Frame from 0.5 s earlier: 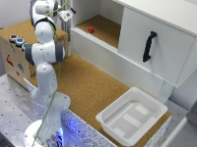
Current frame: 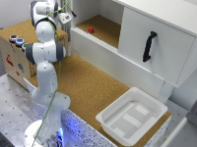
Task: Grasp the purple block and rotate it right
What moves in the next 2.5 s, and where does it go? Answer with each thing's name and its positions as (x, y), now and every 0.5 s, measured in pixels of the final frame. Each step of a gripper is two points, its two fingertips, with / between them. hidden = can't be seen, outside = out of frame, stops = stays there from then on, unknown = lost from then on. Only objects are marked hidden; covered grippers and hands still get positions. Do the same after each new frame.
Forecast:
gripper: (57, 26)/(49, 31) (56, 29)/(49, 34) (57, 29)/(50, 33) (55, 30)/(52, 31) (53, 28)/(50, 29) (52, 27)/(48, 27)

